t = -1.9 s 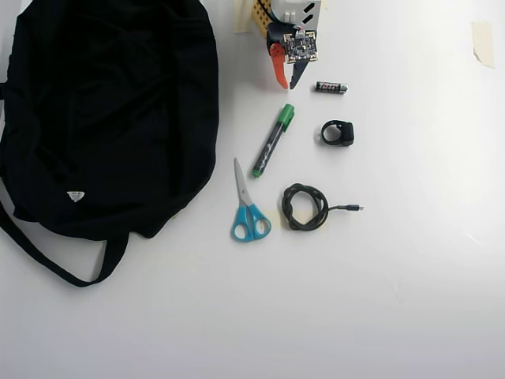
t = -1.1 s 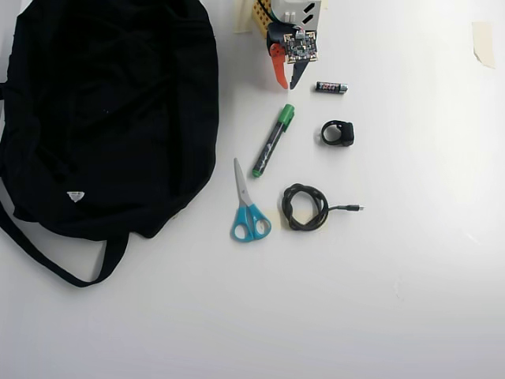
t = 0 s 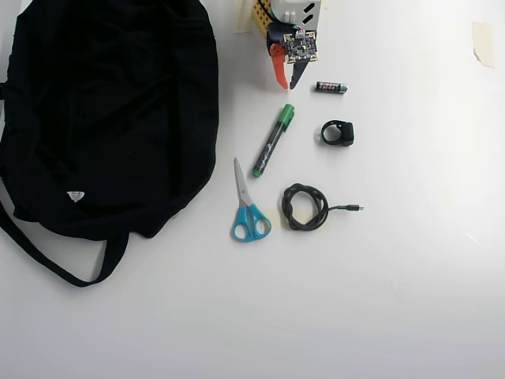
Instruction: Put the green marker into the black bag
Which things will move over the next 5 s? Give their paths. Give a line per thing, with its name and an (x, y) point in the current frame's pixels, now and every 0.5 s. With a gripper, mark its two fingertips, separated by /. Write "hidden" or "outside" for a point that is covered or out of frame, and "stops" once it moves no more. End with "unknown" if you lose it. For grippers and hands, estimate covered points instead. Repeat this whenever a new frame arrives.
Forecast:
gripper: (295, 89)/(295, 89) (295, 89)/(295, 89) (302, 102)/(302, 102) (326, 116)/(326, 116) (324, 187)/(324, 187) (313, 223)/(313, 223) (309, 209)/(308, 210) (303, 146)/(303, 146) (302, 131)/(302, 131) (301, 128)/(301, 128) (295, 113)/(295, 113)

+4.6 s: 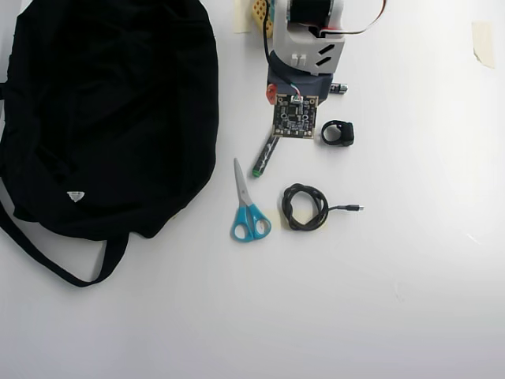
gripper: (301, 125)/(301, 125) (293, 114)/(293, 114) (293, 124)/(289, 125) (309, 125)/(288, 133) (304, 128)/(283, 137) (299, 138)/(279, 146) (299, 143)/(278, 151) (296, 149)/(275, 156) (295, 149)/(275, 156) (295, 149)/(289, 151) (295, 149)/(290, 151)

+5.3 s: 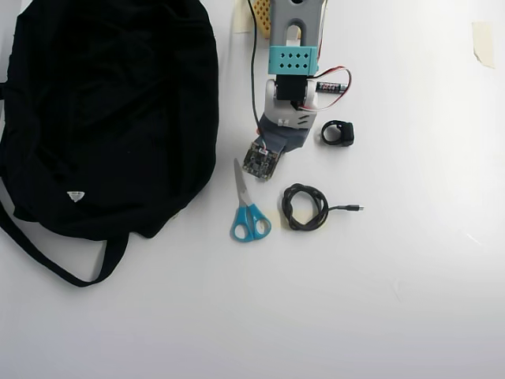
green marker: (275, 141) (276, 141) (285, 133) (260, 110) (184, 81) (99, 58) (107, 76) stops
gripper: (295, 149)/(290, 150) (297, 145)/(292, 147) (298, 136)/(293, 139) (275, 123)/(270, 126) (206, 108)/(200, 108) (122, 103)/(118, 100) (233, 126)/(232, 126) (292, 94)/(292, 94) (296, 97)/(296, 97) (289, 100)/(289, 100) (289, 91)/(288, 91)

